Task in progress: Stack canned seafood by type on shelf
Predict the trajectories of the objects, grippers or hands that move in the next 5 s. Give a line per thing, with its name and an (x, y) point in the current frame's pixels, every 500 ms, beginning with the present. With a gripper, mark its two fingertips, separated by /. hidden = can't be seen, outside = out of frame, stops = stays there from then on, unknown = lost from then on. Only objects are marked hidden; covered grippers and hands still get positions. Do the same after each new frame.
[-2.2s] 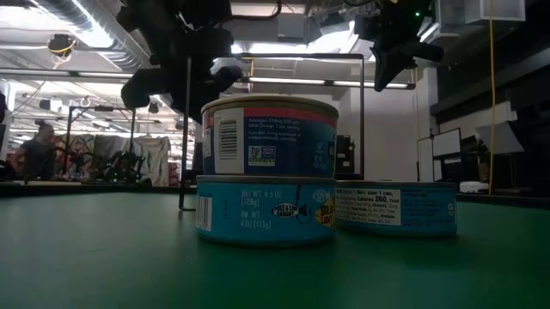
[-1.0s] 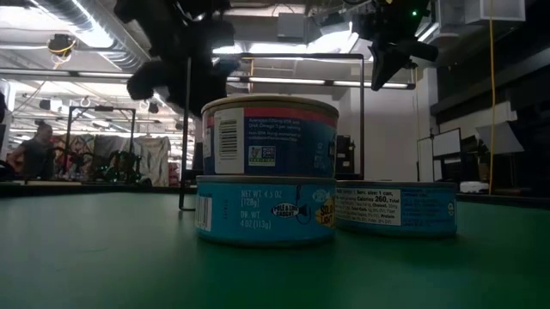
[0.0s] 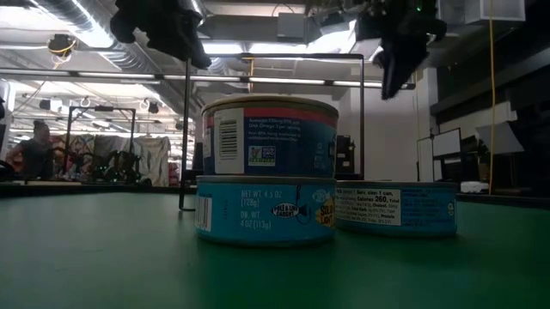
red can: hidden hidden hidden hidden hidden hidden hidden hidden (382, 167) (369, 144) (355, 124)
robot's right gripper: (395, 88)/(389, 92) (432, 144)/(419, 151) (431, 154)/(412, 158) (427, 176)/(407, 173) (418, 189)/(403, 183) (408, 184)/(407, 184) (407, 183)/(407, 183) (402, 168)/(402, 168) (396, 148)/(396, 148) (384, 124)/(384, 124) (368, 103)/(367, 103)

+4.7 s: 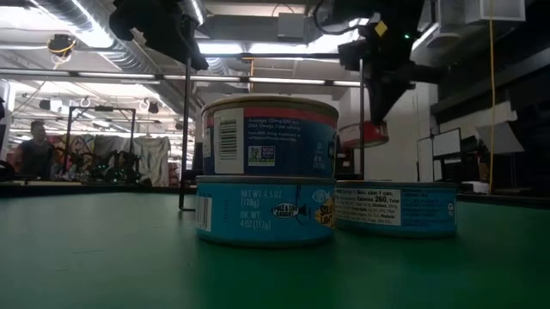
red can: (363, 135) (350, 117) (327, 108) (307, 104) hidden hidden hidden hidden hidden hidden hidden
robot's left gripper: (207, 68)/(201, 69) (207, 68)/(201, 69) (207, 68)/(201, 69) (210, 65)/(205, 65) (210, 65)/(205, 65) (210, 65)/(205, 65) (210, 65)/(205, 65) (210, 66)/(205, 65) (209, 66)/(206, 65) (209, 66)/(206, 64) (214, 61)/(211, 59)
robot's right gripper: (378, 115)/(378, 115) (363, 99)/(363, 99) (340, 94)/(340, 94) (318, 89)/(318, 89) (290, 99)/(290, 99) (278, 114)/(278, 114) (282, 116)/(282, 116) (281, 117)/(281, 117) (284, 118)/(284, 118) (285, 117)/(285, 117) (282, 125)/(282, 125)

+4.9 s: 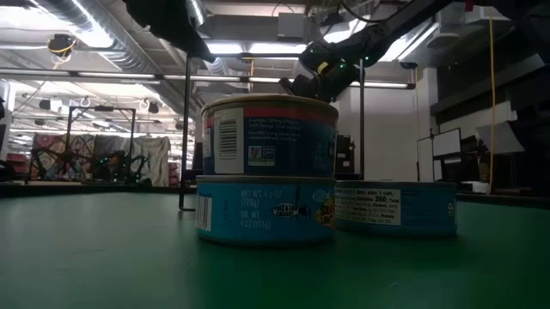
robot's right gripper: (282, 125)/(282, 125) (282, 126)/(282, 126) (283, 126)/(281, 123) (288, 125)/(285, 120) (310, 95)/(308, 91) (365, 103)/(363, 101) (381, 117)/(378, 118) (393, 160)/(390, 160) (391, 167)/(385, 165) (386, 182)/(380, 179) (384, 181)/(384, 180)

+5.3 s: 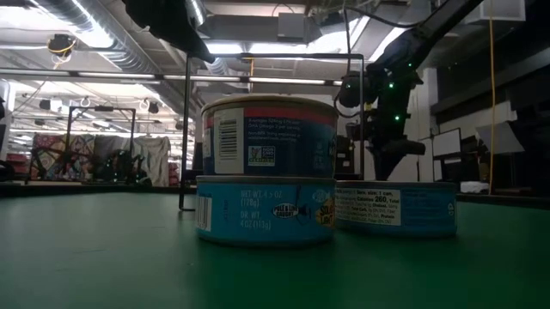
robot's right gripper: (385, 181)/(385, 181) (390, 182)/(390, 182) (387, 179)/(387, 179) (411, 178)/(410, 177) (432, 170)/(417, 163) (434, 153)/(414, 146) (391, 140)/(383, 143) (381, 141)/(369, 145) (388, 156)/(374, 158) (389, 157)/(374, 159) (384, 157)/(371, 158)

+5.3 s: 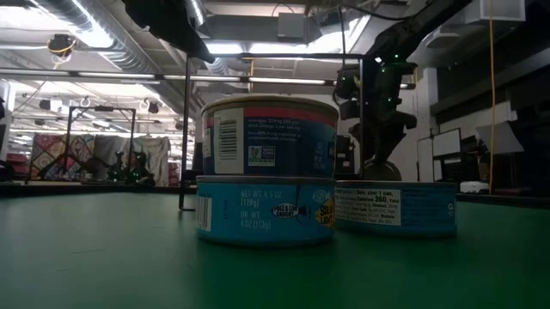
red can with gold lid: (381, 178) (383, 177) (385, 176) (388, 175) (364, 162) (341, 149) hidden hidden hidden hidden hidden
robot's right gripper: (379, 161)/(367, 162) (385, 165)/(376, 167) (394, 164)/(388, 167) (394, 157)/(393, 165) (373, 122)/(375, 140) (338, 114)/(342, 133) (325, 115)/(329, 134) (322, 121)/(327, 139) (319, 126)/(325, 143) (319, 135)/(330, 154) (336, 139)/(348, 158)

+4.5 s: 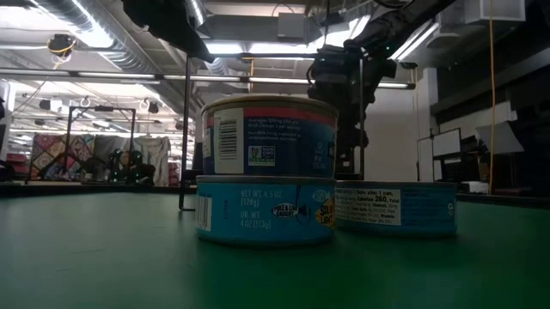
dark blue can with pink stripe: (270, 137) (270, 137) (270, 137) (270, 137) (270, 137) (270, 137) (271, 138) (273, 138) (277, 140) (269, 142) (290, 130)
teal tuna can: (266, 210) (266, 210) (266, 210) (266, 210) (266, 210) (266, 210) (266, 210) (269, 210) (274, 209) (264, 206) (281, 205)
robot's left gripper: (213, 61)/(210, 59) (214, 61)/(210, 59) (224, 45)/(222, 42) outside outside outside (236, 61)/(205, 61) (231, 117)/(202, 129) (229, 121)/(220, 126) (251, 104)/(251, 104) (288, 83)/(288, 83)
robot's right gripper: (319, 135)/(330, 154) (336, 139)/(348, 158) (353, 136)/(362, 152) (357, 88)/(363, 104) (384, 21)/(377, 45) outside outside/(435, 7) (443, 61)/(370, 42) (434, 70)/(365, 48) (430, 70)/(362, 43) (393, 97)/(344, 59)

